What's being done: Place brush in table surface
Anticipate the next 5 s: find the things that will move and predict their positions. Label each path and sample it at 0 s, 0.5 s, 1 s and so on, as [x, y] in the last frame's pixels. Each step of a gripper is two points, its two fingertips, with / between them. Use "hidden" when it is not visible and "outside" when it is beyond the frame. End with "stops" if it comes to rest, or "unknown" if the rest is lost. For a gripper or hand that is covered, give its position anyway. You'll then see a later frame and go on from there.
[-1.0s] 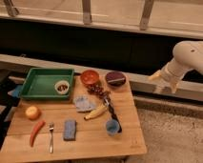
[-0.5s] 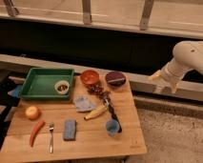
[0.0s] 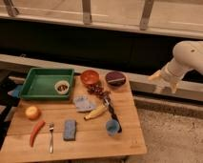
robot's right gripper: [152, 81]/[175, 91] [152, 81]/[175, 91] [152, 81]/[175, 91] [146, 82]/[169, 91] [123, 84]/[145, 88] [112, 85]/[133, 88] [107, 91]/[128, 92] [104, 100]/[124, 101] [104, 102]/[124, 102] [102, 106]/[121, 106] [100, 111]/[119, 111]

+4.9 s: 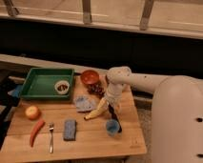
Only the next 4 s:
black-handled brush: [113, 114] [113, 114] [113, 114] [117, 107] [118, 108] [119, 109] [120, 110] [115, 113] [114, 115]
robot's right gripper: [100, 110]/[119, 110] [104, 112]/[115, 113] [111, 111]/[112, 111] [115, 103]/[116, 103] [123, 98]/[124, 98] [123, 100]/[124, 101] [117, 105]/[120, 105] [107, 108]/[120, 110] [106, 110]/[120, 112]

